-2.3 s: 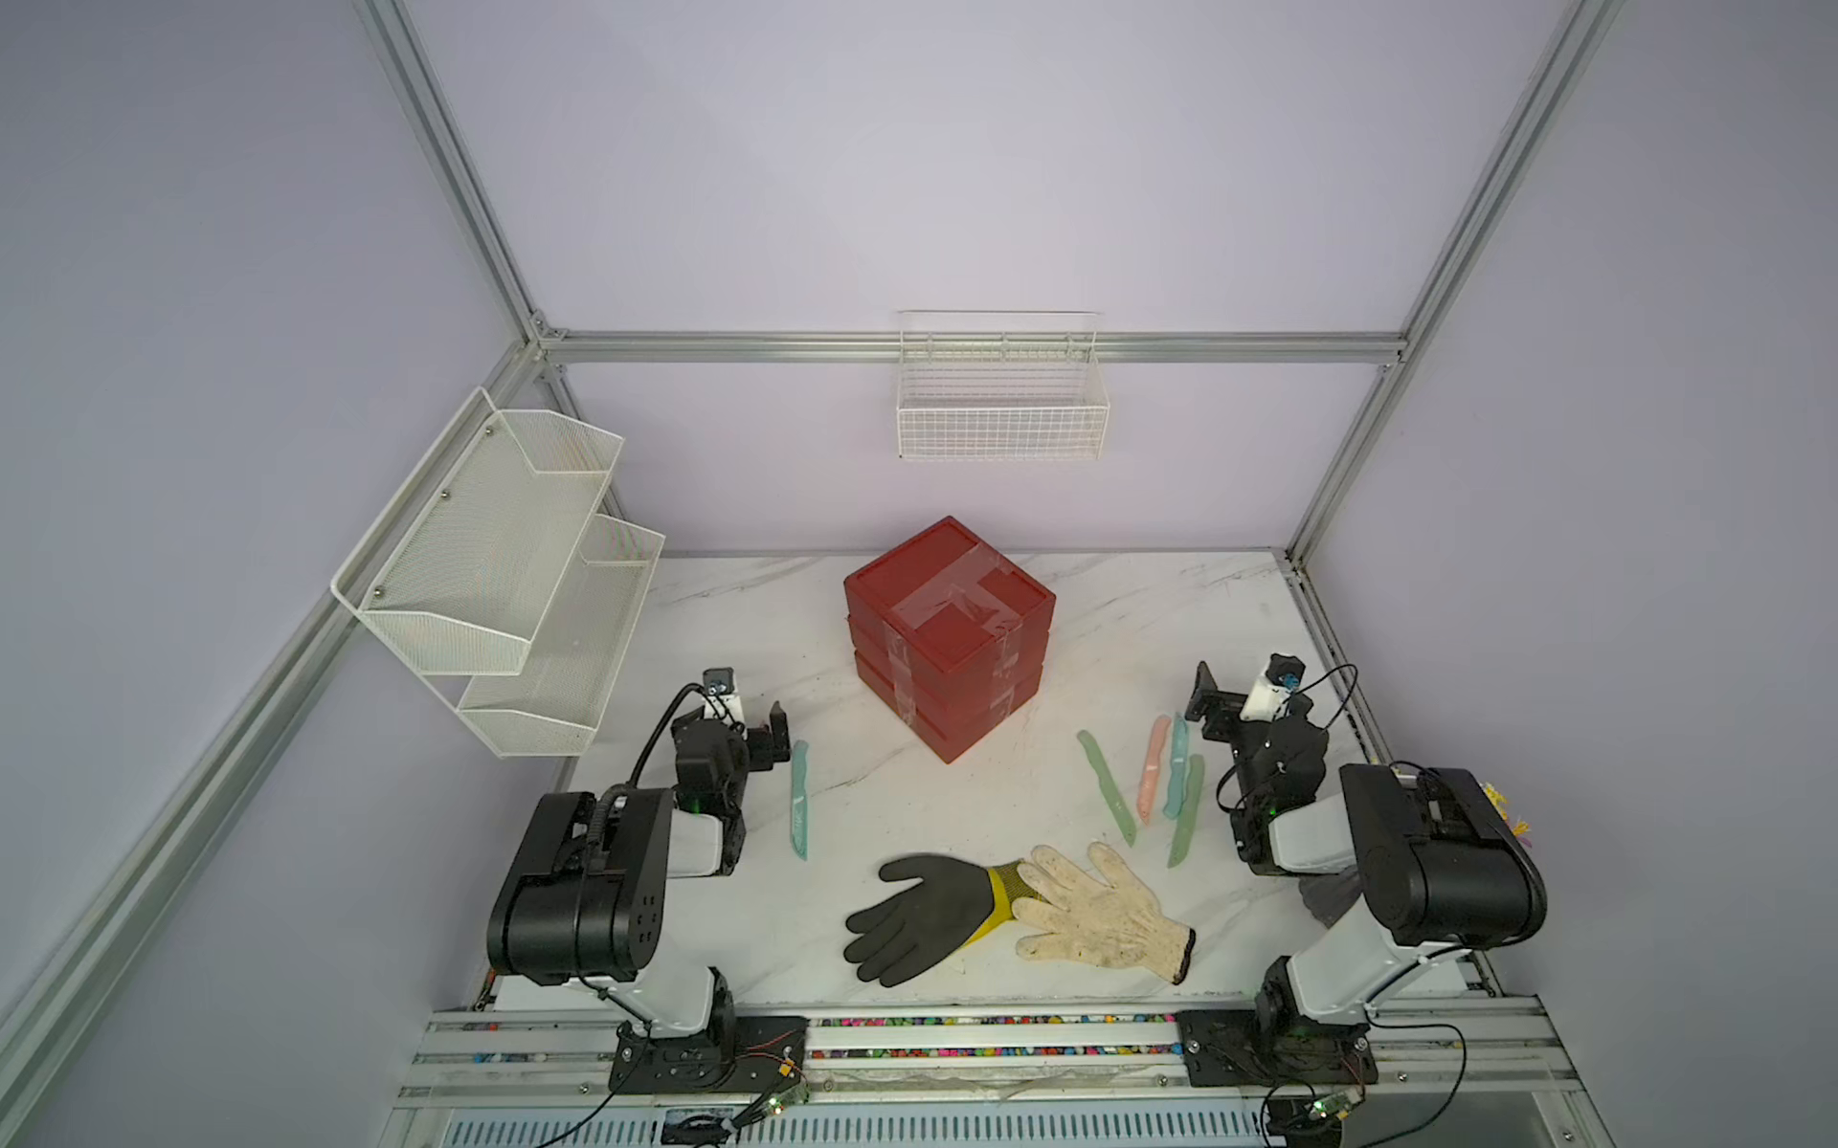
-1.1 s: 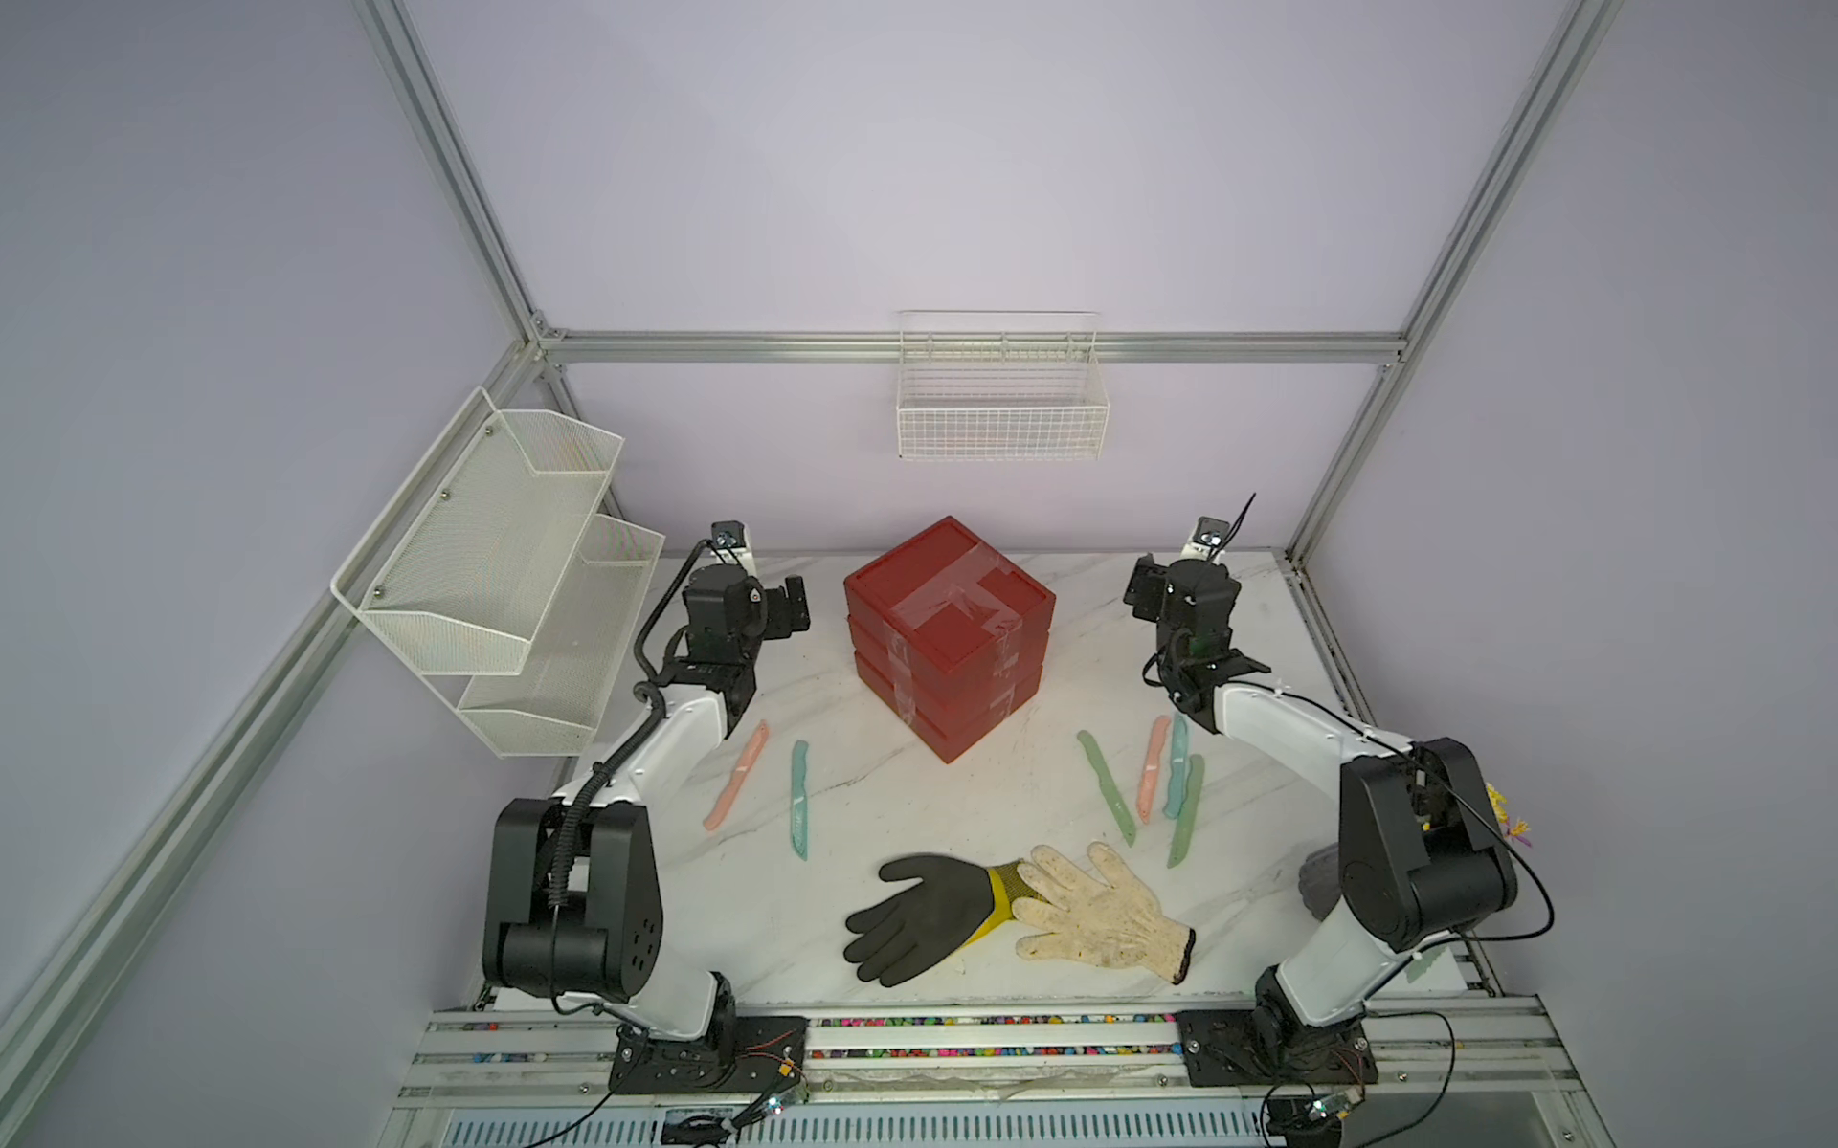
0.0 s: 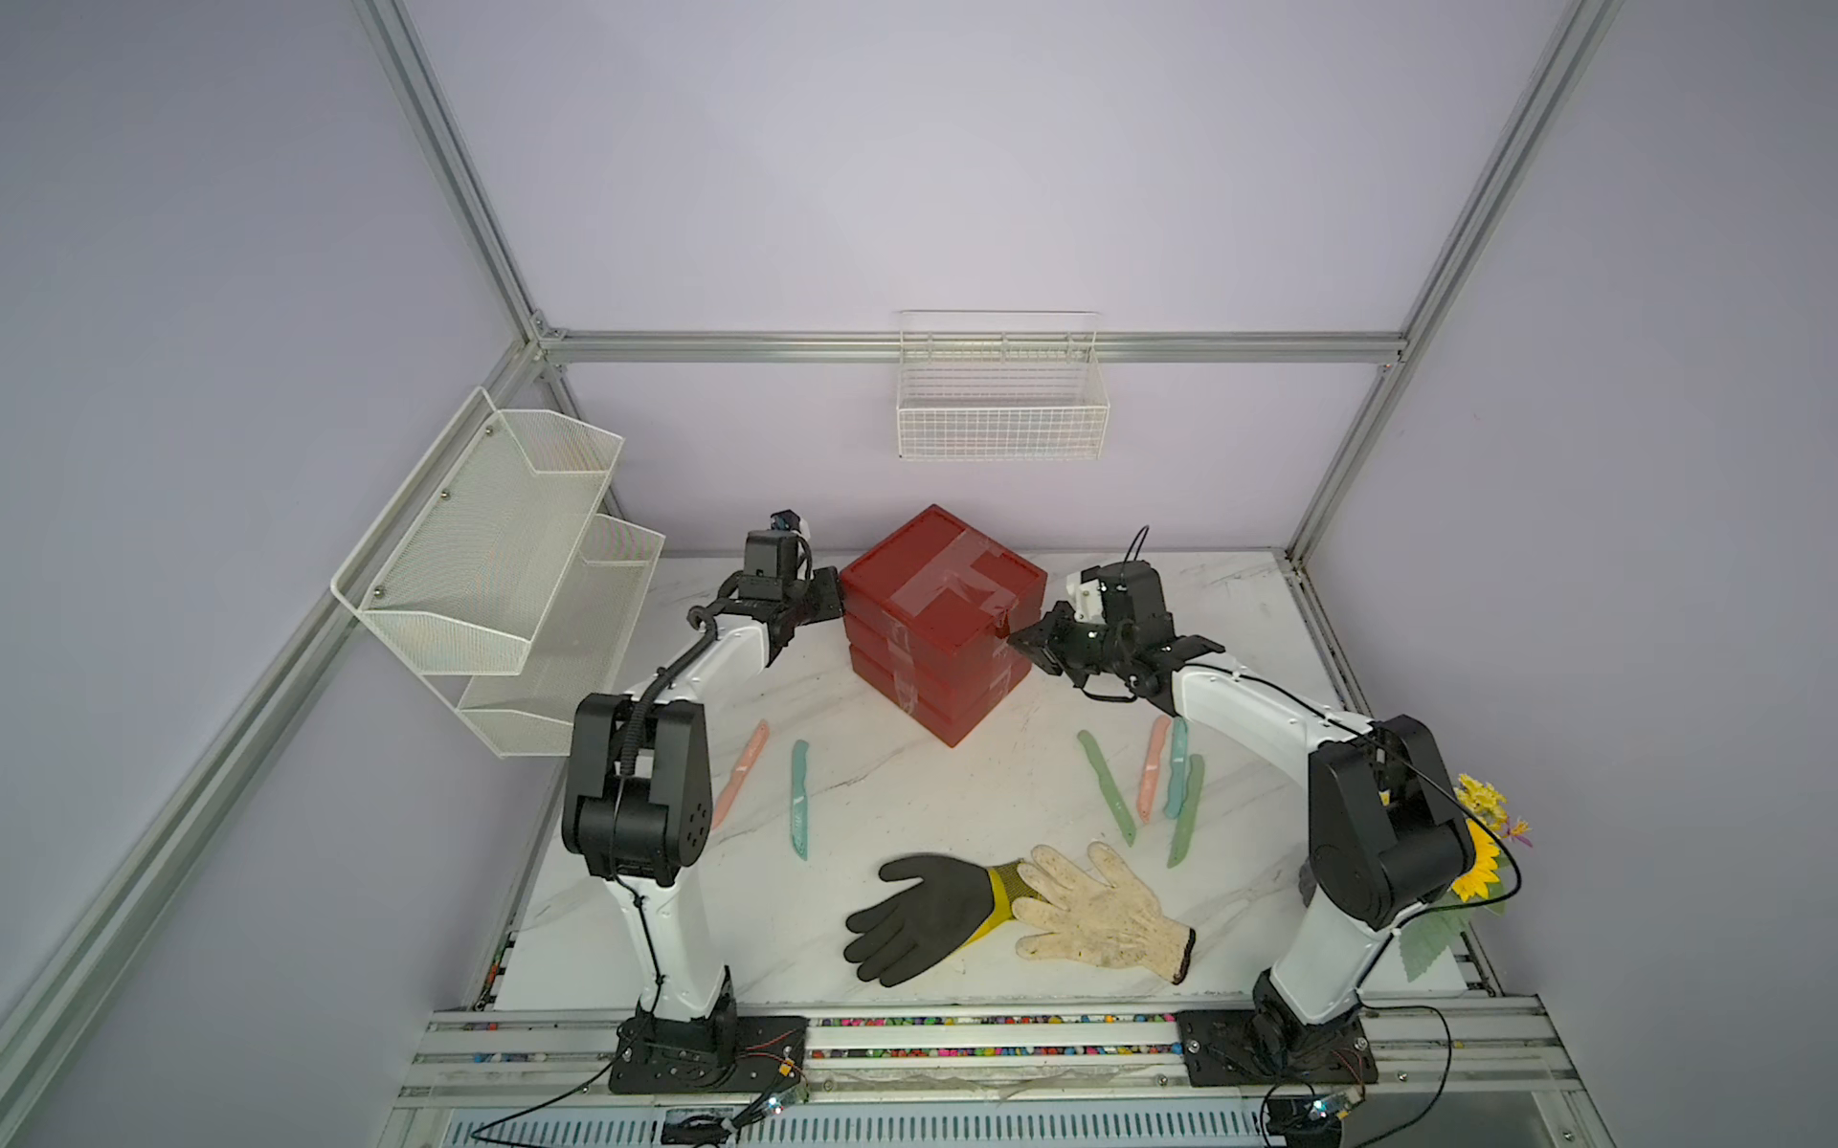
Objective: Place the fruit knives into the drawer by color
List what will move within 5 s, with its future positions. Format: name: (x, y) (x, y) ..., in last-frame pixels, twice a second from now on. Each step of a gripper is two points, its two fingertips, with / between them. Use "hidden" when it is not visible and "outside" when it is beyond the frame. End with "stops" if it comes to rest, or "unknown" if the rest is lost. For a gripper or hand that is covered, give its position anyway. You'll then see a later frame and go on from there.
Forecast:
red drawer cabinet with blue knobs: (945, 623) (933, 608) (922, 611) (924, 611) (925, 611) (925, 610) (930, 601) (933, 590) (933, 588) (939, 590) (980, 599)
red drawer with blue knob: hidden (930, 583) (919, 588) (922, 588) (922, 588) (923, 587) (927, 578) (933, 567) (933, 565) (939, 567) (980, 578)
robot's left gripper: (833, 589)/(834, 589) (841, 621)/(842, 621) (866, 659)/(867, 659) (860, 642)/(861, 642) (775, 552)/(777, 551) (774, 551)/(776, 551) (837, 560)/(838, 560) (866, 584)/(867, 583) (803, 549)/(804, 549) (844, 569)/(845, 569) (912, 608)/(913, 608)
robot's right gripper: (1008, 640)/(1009, 641) (1005, 626)/(1006, 628) (994, 591)/(994, 592) (1034, 587)/(1035, 588) (1018, 635)/(1019, 636) (993, 630)/(993, 631) (989, 620)/(990, 621) (996, 604)/(997, 605) (1016, 622)/(1017, 623) (1020, 622)/(1021, 624) (1048, 615)/(1049, 616)

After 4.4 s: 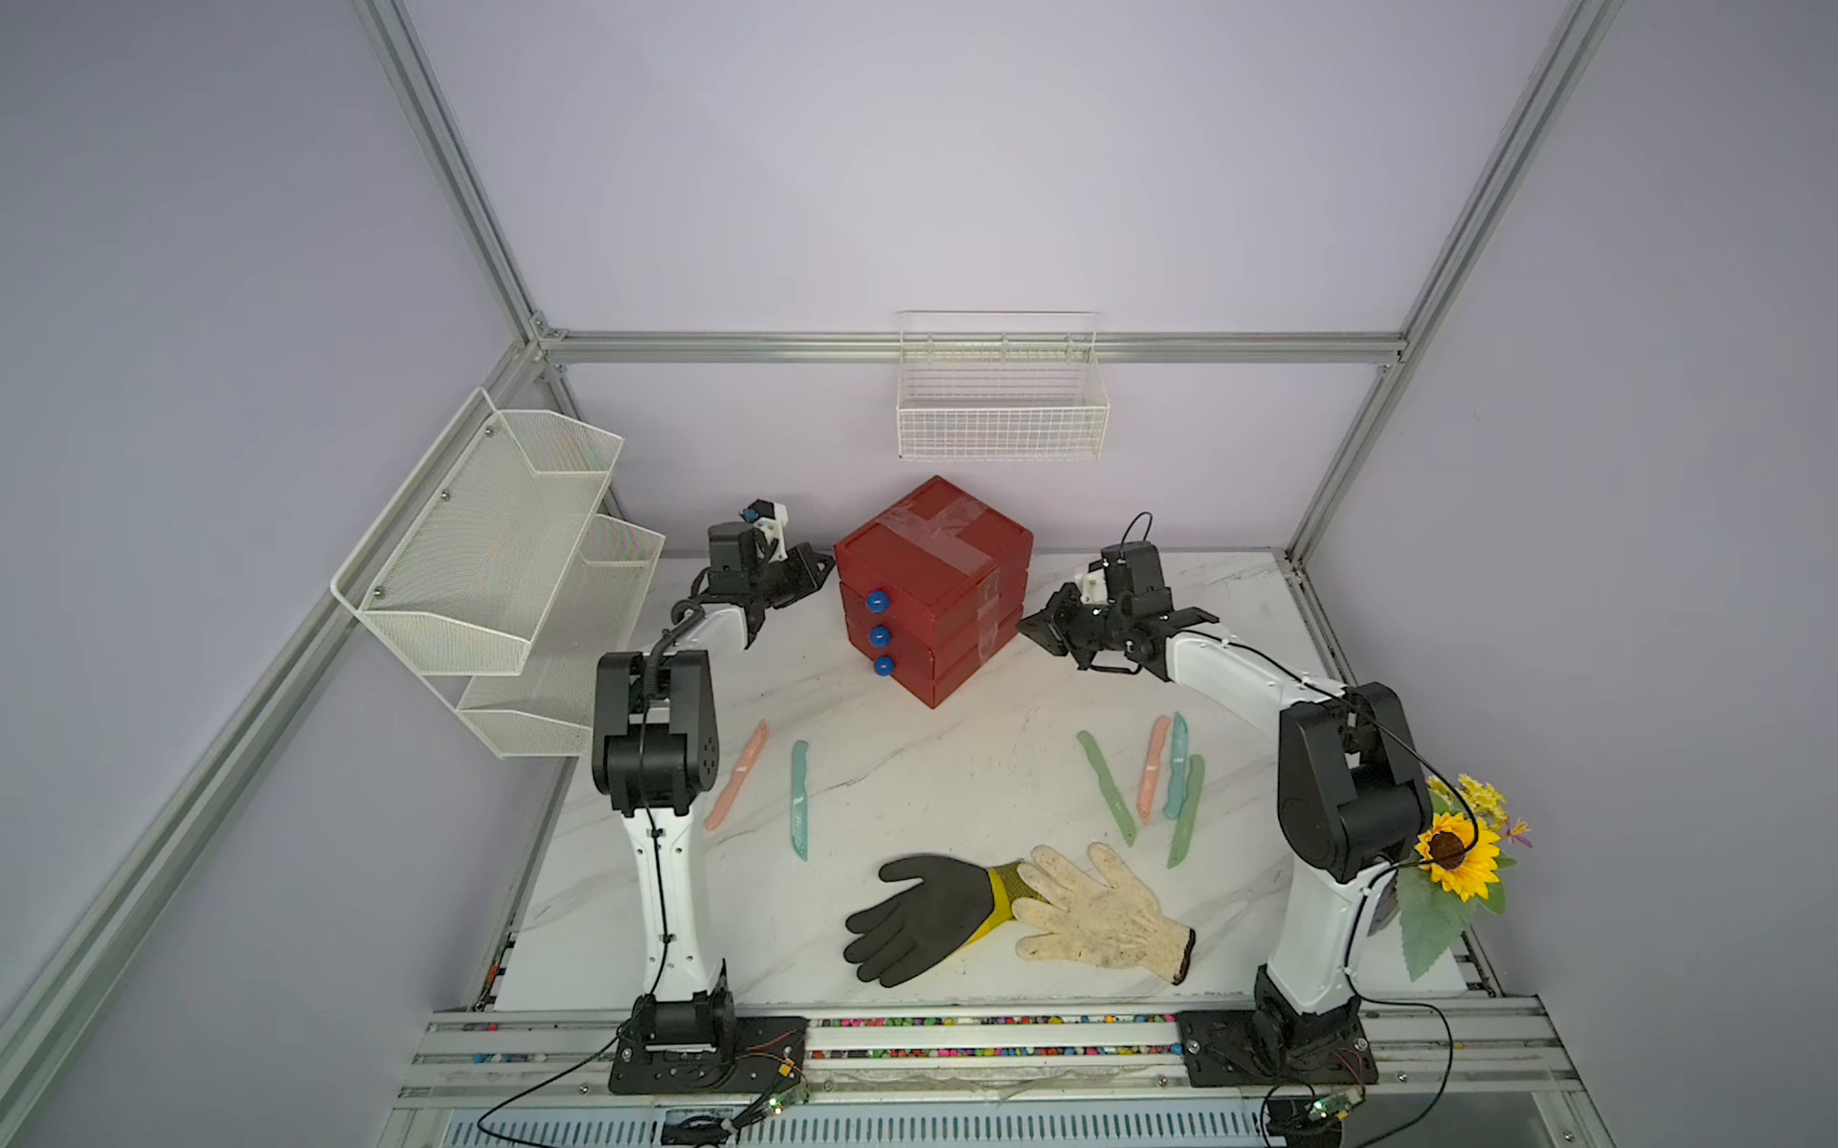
red drawer cabinet with blue knobs: (933, 588) (974, 597) (929, 611) (878, 622) (856, 629) (856, 629) (855, 626) (854, 619) stops
red drawer with blue knob: (933, 565) (974, 577) (929, 589) (878, 600) (856, 606) (856, 606) (855, 603) (852, 596) stops
robot's left gripper: (834, 558)/(835, 558) (909, 602)/(910, 602) (885, 642)/(885, 641) (808, 673)/(809, 673) (766, 689)/(767, 688) (777, 576)/(778, 575) (856, 576)/(857, 576) (864, 582)/(866, 582) (868, 594)/(868, 594) (862, 589)/(864, 589) (856, 582)/(857, 582)
robot's right gripper: (1020, 625)/(1021, 626) (1044, 617)/(1045, 619) (1008, 617)/(1008, 618) (920, 623)/(921, 624) (998, 597)/(999, 598) (950, 637)/(951, 639) (936, 621)/(936, 622) (944, 616)/(956, 639) (911, 625)/(918, 650) (897, 625)/(902, 648) (885, 622)/(888, 637)

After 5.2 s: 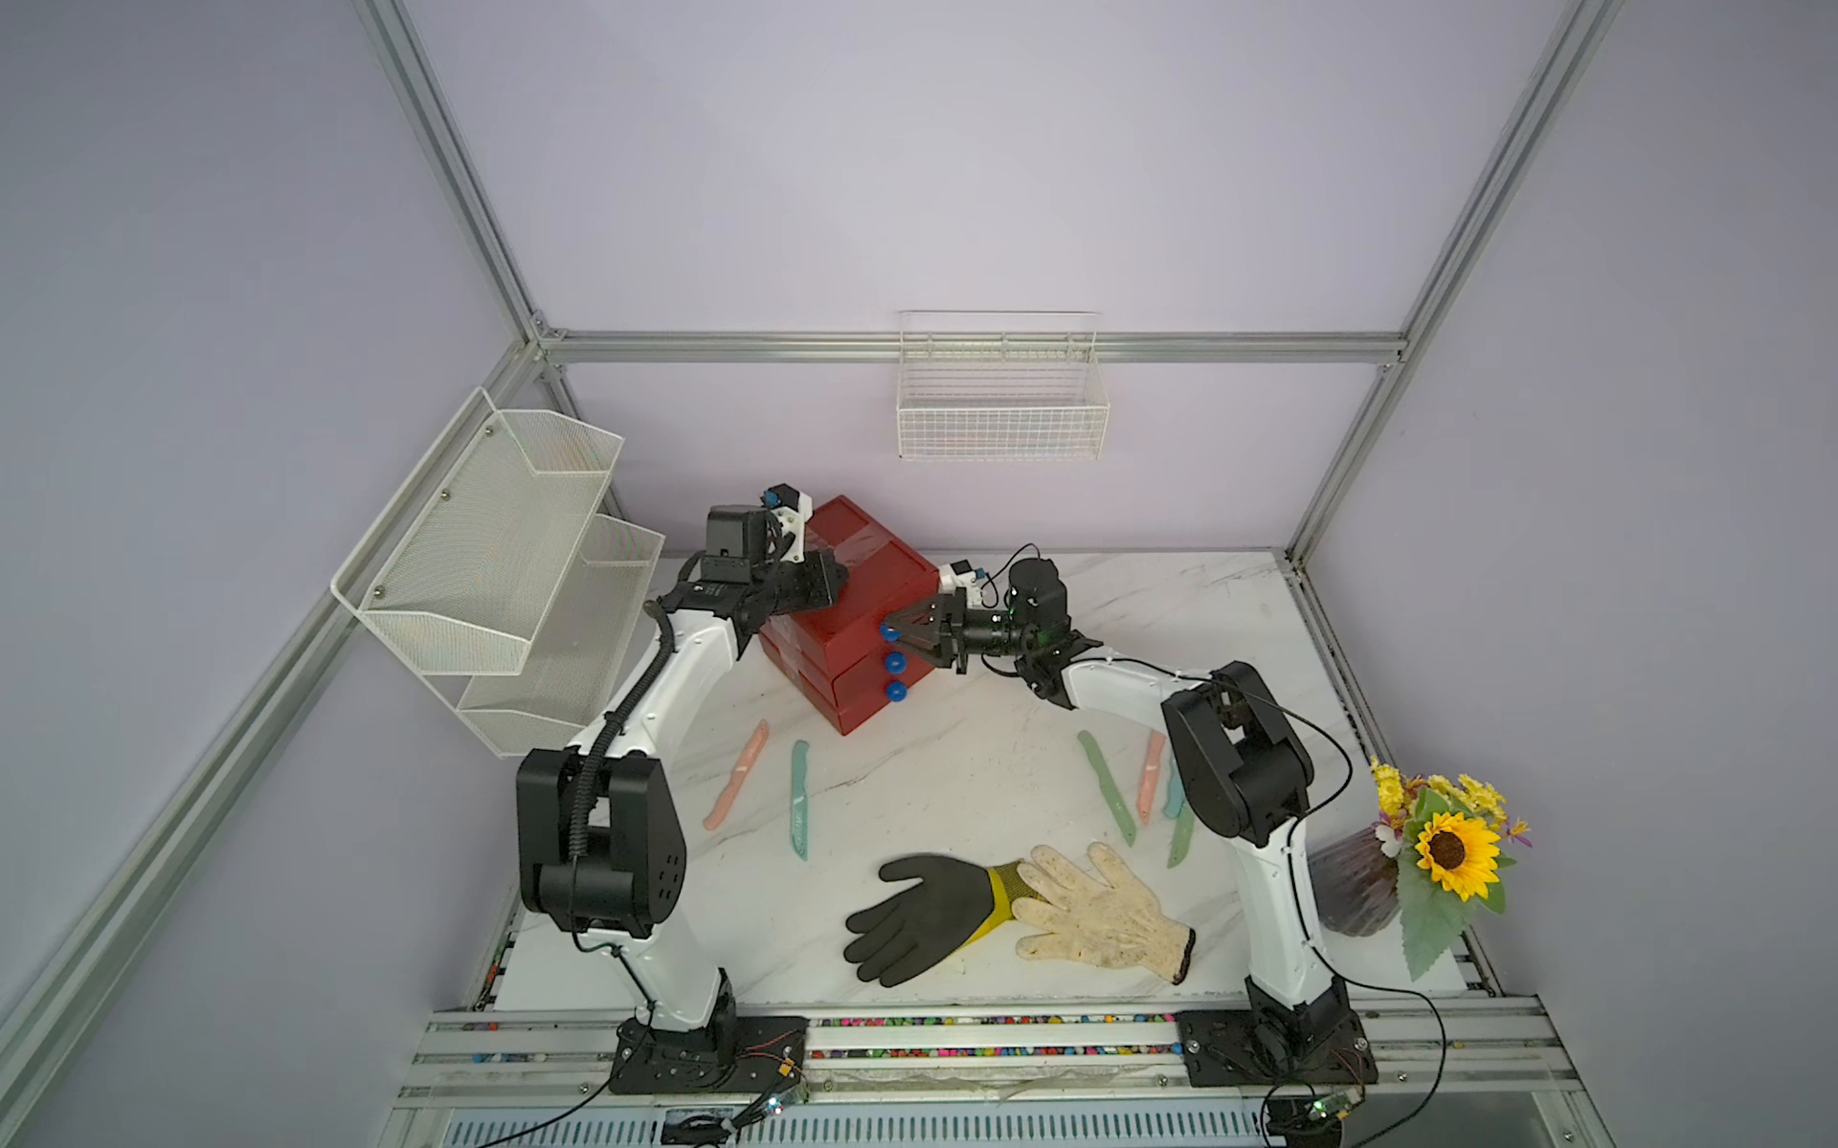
red drawer with blue knob: (844, 591) (893, 640) stops
green fruit knife: (1106, 786) (1106, 786) (1106, 786) (1106, 786) (1106, 786) (1104, 788) (1096, 793) (1092, 795) (1088, 798) (1106, 801) (1072, 763)
robot's left gripper: (846, 573)/(847, 573) (843, 567)/(844, 567) (846, 562)/(847, 562) (831, 543)/(861, 535) (828, 624)/(890, 627) (822, 655)/(884, 656) (829, 652)/(890, 650) stops
robot's right gripper: (885, 625)/(888, 639) (928, 677)/(931, 690) (977, 620)/(982, 650) (1023, 640)/(1057, 663) (1069, 749)/(1120, 760) (1078, 768)/(1117, 769) (1073, 782)/(1102, 782) (1081, 790)/(1103, 790) (1082, 786)/(1093, 786) (1097, 786)/(1108, 786) (1060, 693)/(1067, 695)

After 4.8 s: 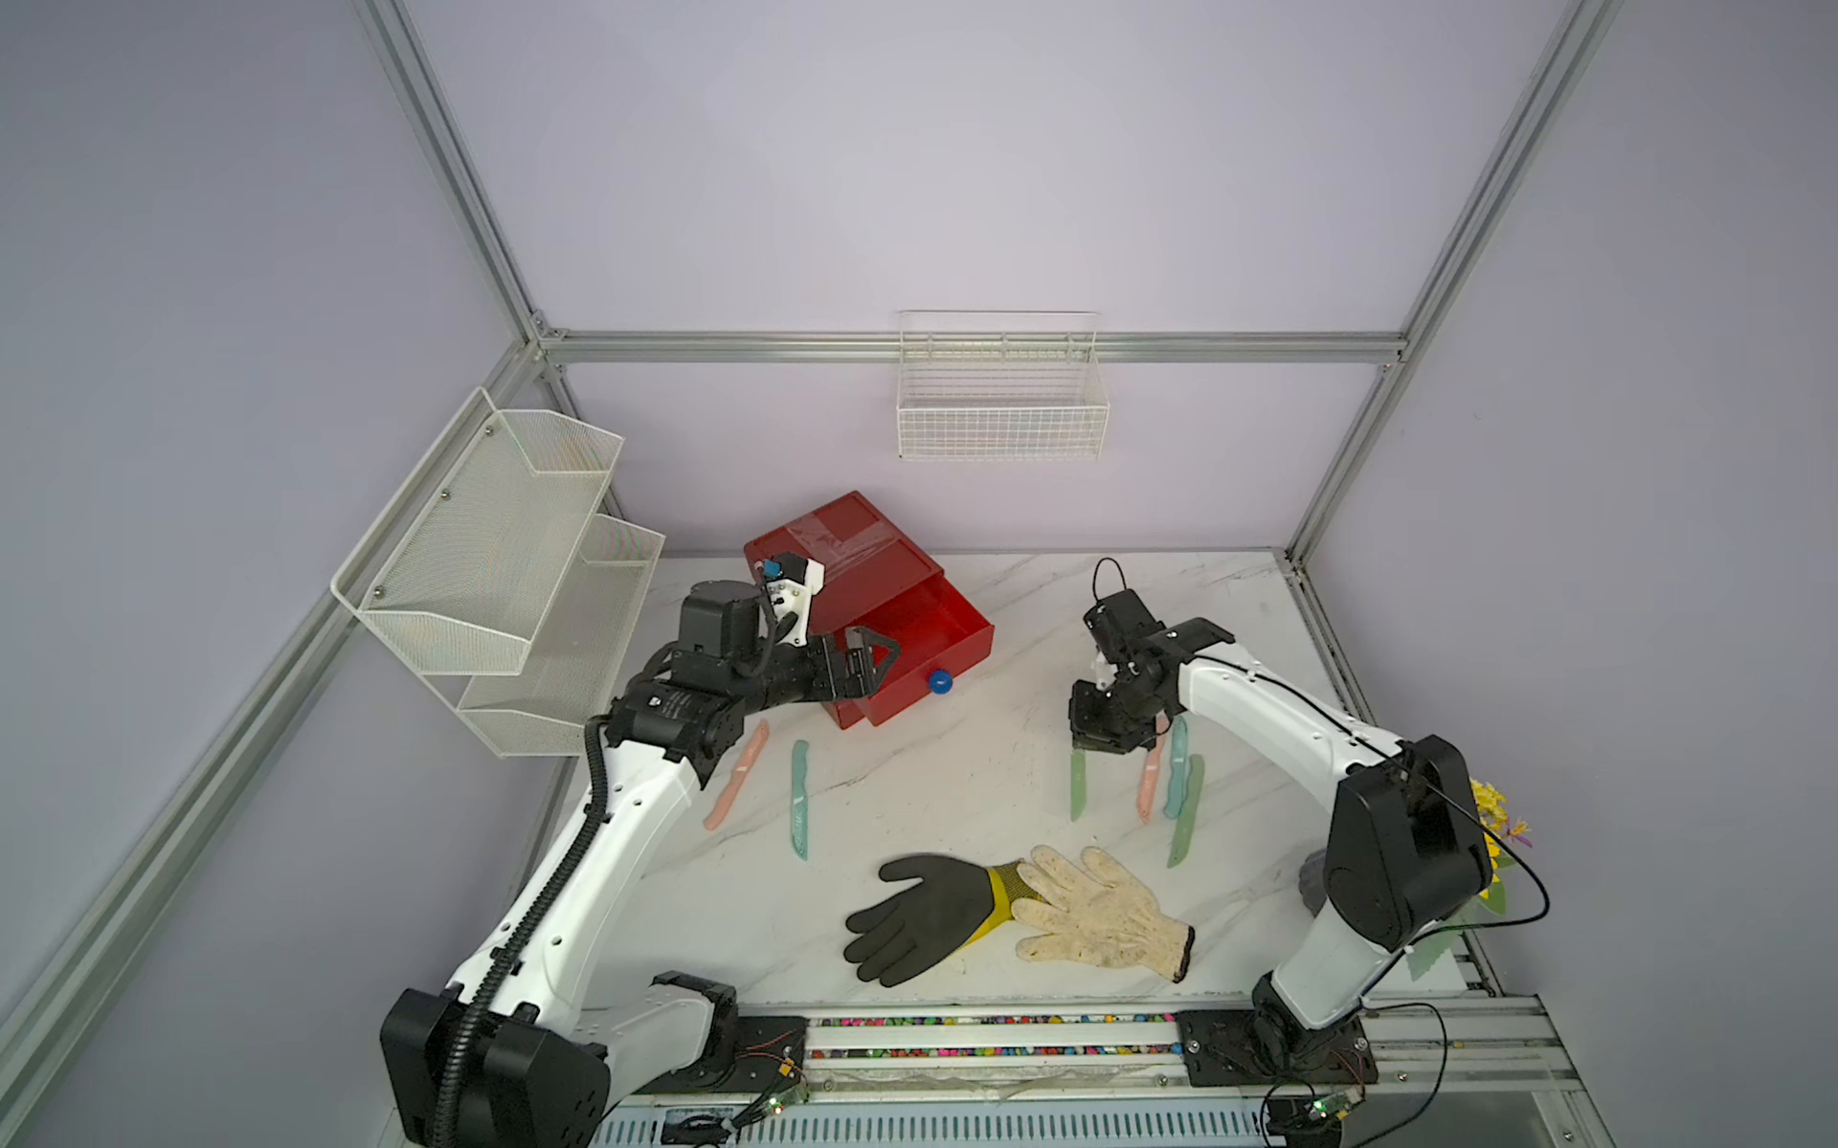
green fruit knife: (1080, 763) (1060, 763) (1060, 763) (1060, 763) (1060, 765) (1064, 764) (1070, 761) (1068, 736) (1063, 695) (951, 586) (908, 608)
robot's left gripper: (839, 653)/(897, 647) (843, 650)/(901, 643) (844, 651)/(902, 645) (840, 669)/(898, 664) (839, 668)/(897, 665) (838, 667)/(896, 666) (837, 668)/(896, 666) (840, 654)/(899, 652) (844, 631)/(903, 628) (843, 617)/(902, 613) (817, 611)/(878, 607)
robot's right gripper: (1076, 742)/(1086, 745) (1055, 693)/(1075, 702) (1049, 756)/(1083, 780) (1064, 745)/(1086, 771) (1067, 754)/(1083, 776) (1073, 761)/(1079, 769) (1082, 754)/(1089, 763) (1091, 724)/(1099, 733) (1079, 677)/(1086, 688) (965, 568)/(970, 579) (913, 595)/(919, 609)

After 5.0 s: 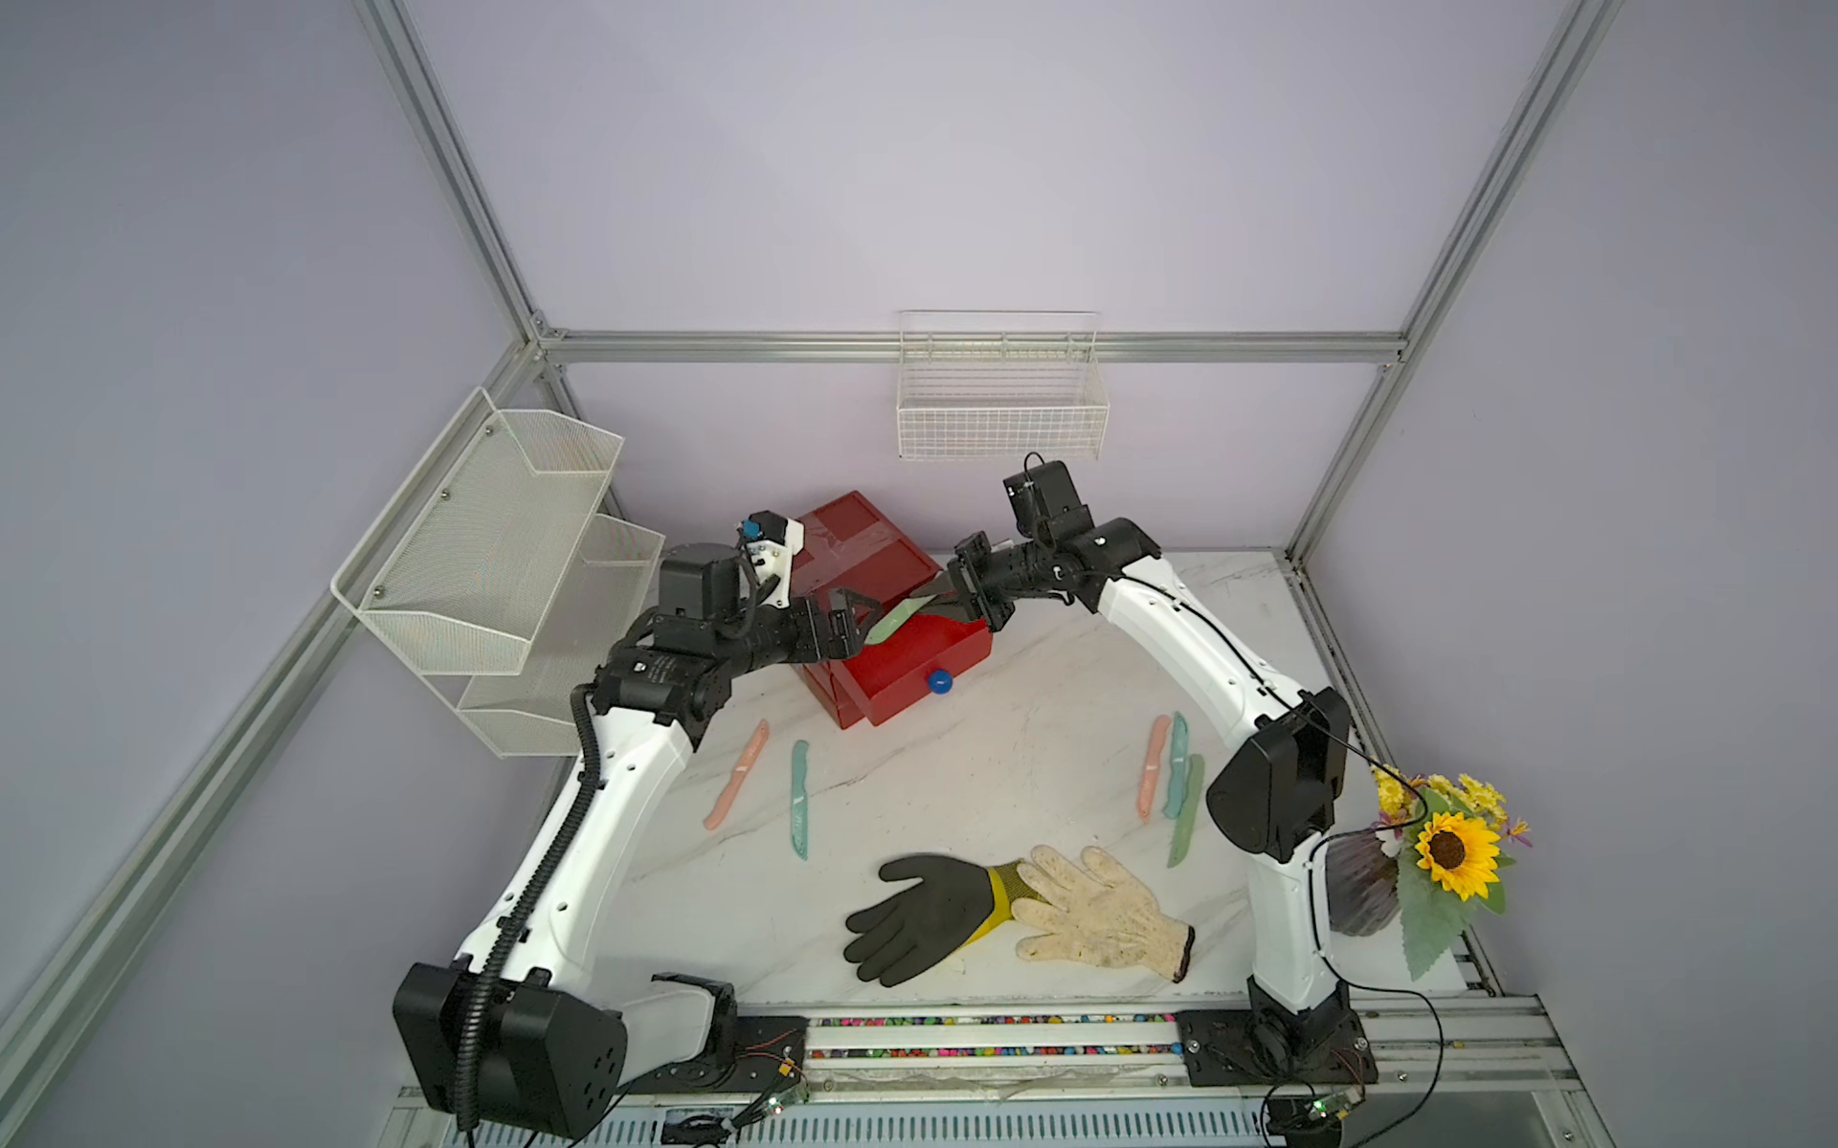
green fruit knife: (908, 608) (912, 641) (913, 654) (913, 654) (913, 654) (913, 654) (913, 654) (913, 654) (913, 654) (913, 654) hidden
green fruit knife: (1186, 809) (1186, 809) (1186, 809) (1189, 811) (1199, 809) (1171, 782) (1116, 740) (1094, 725) (1096, 728) (1106, 731) (1114, 732)
pink fruit knife: (1152, 769) (1152, 769) (1152, 769) (1152, 769) (1152, 769) (1124, 756) (1078, 735) (1058, 726) stops
teal fruit knife: (1175, 763) (1175, 763) (1175, 763) (1175, 763) (1176, 763) (1148, 749) (1099, 724) (1078, 713) stops
robot's left gripper: (817, 611)/(878, 607) (816, 615)/(876, 610) (828, 613)/(886, 609) (840, 615)/(897, 611) (841, 615)/(899, 611) (842, 616)/(900, 612) (849, 621)/(906, 616) (851, 623)/(907, 618) (873, 601)/(933, 604) (929, 601)/(990, 611) (1013, 677)/(1065, 695)
robot's right gripper: (913, 595)/(919, 609) (939, 581)/(953, 611) (1080, 696)/(1111, 706) (1177, 804)/(1192, 807) (1197, 790)/(1218, 796) (1181, 776)/(1196, 782) (1101, 722)/(1112, 727) (1088, 713)/(1108, 719) (1095, 717)/(1105, 719) (1101, 717)/(1111, 720) (1113, 720)/(1122, 724)

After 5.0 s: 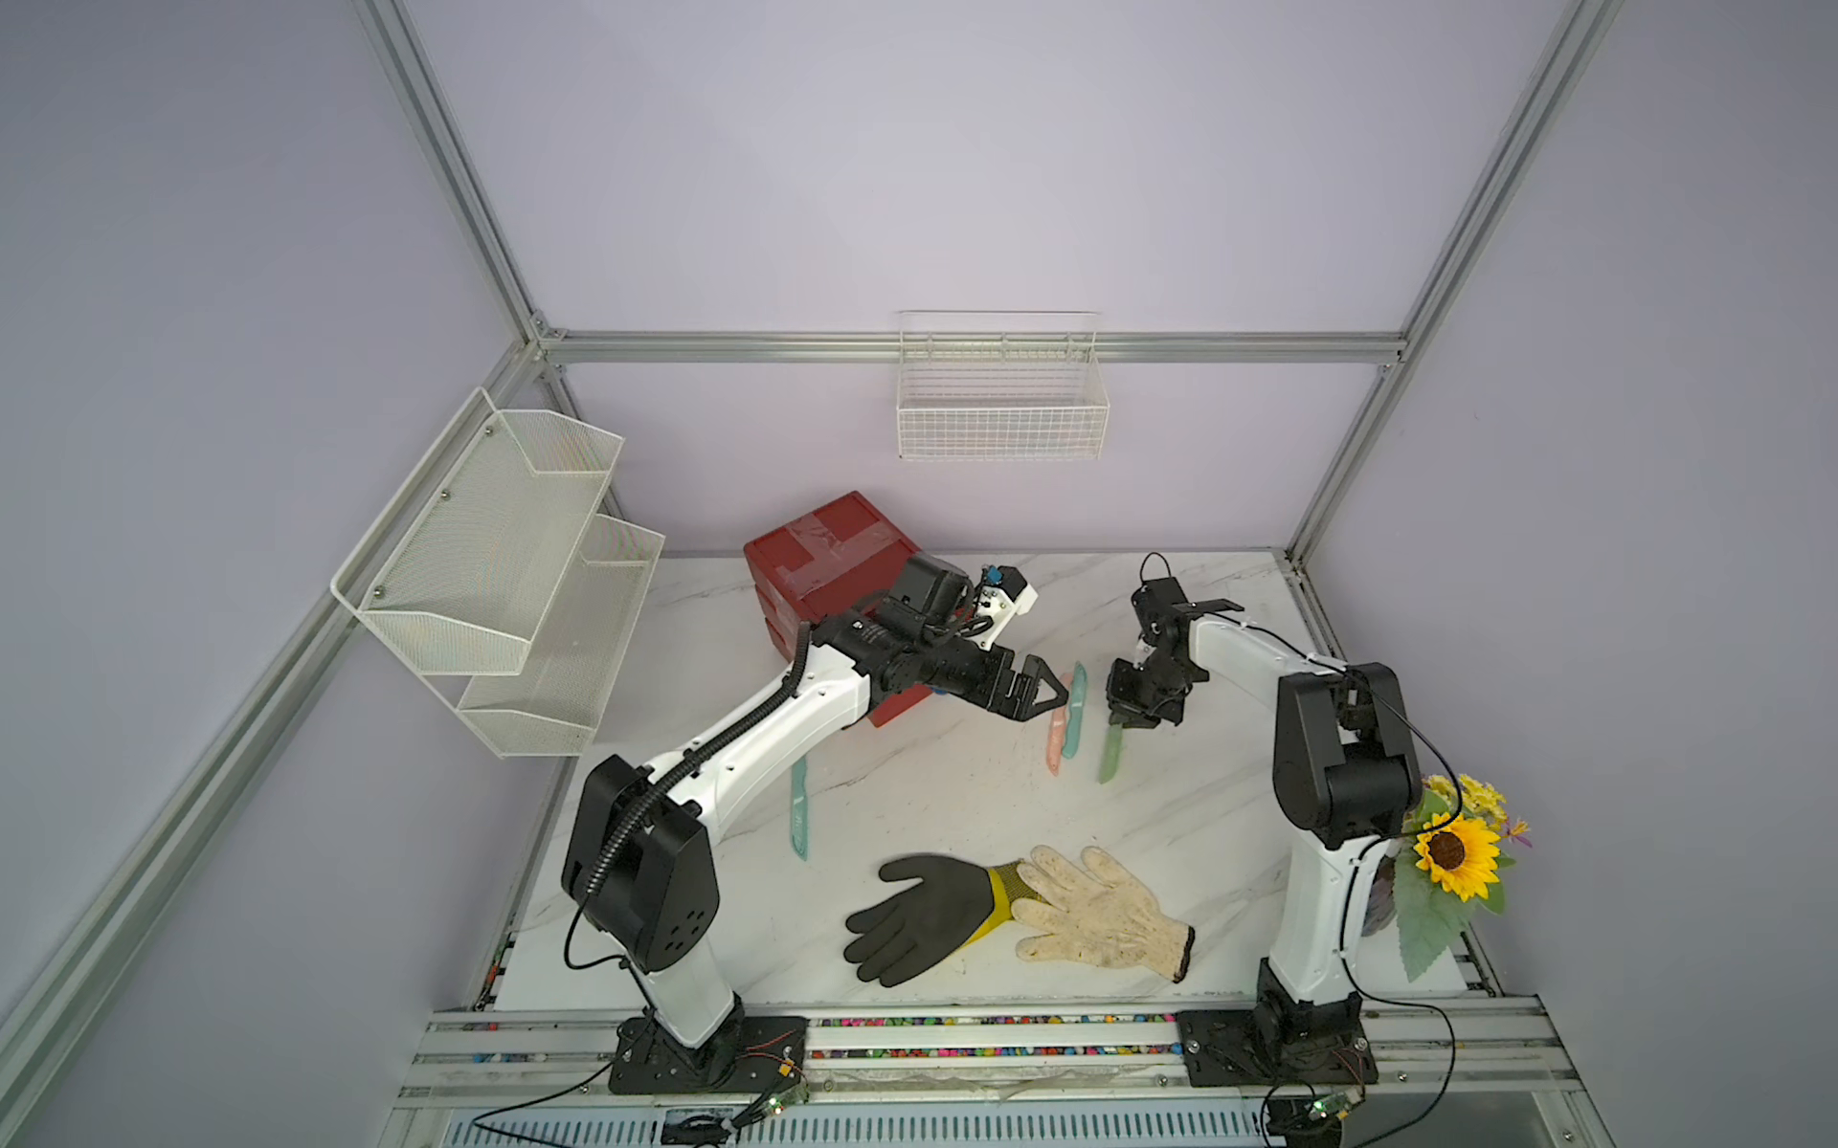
red drawer with blue knob: (905, 640) (905, 640) (905, 640) (905, 640) (905, 640) (906, 640) (907, 640) (908, 640) (908, 640) (887, 621) (856, 593)
green fruit knife: (1114, 732) (1105, 689) (1084, 676) (1061, 674) (1013, 664) (959, 652) (904, 640) (896, 640) (899, 643) (882, 629) hidden
robot's left gripper: (1013, 677)/(1065, 695) (1036, 700)/(1079, 719) (1052, 694)/(1090, 712) (1073, 687)/(1094, 696) (1077, 677)/(1078, 678) (1041, 604)/(1043, 605) (905, 608)/(907, 610) (873, 564)/(938, 602) (854, 545)/(855, 545) (852, 579)/(852, 579) (850, 584)/(851, 584)
robot's right gripper: (1113, 720)/(1122, 724) (1102, 663)/(1111, 668) (1082, 649)/(1090, 654) (1065, 637)/(1072, 642) (1061, 618)/(1076, 630) (1124, 584)/(1174, 620) (1107, 612)/(1157, 648) (1092, 613)/(1137, 647) (1025, 672)/(1026, 673) (957, 652)/(958, 653) (902, 614)/(903, 615)

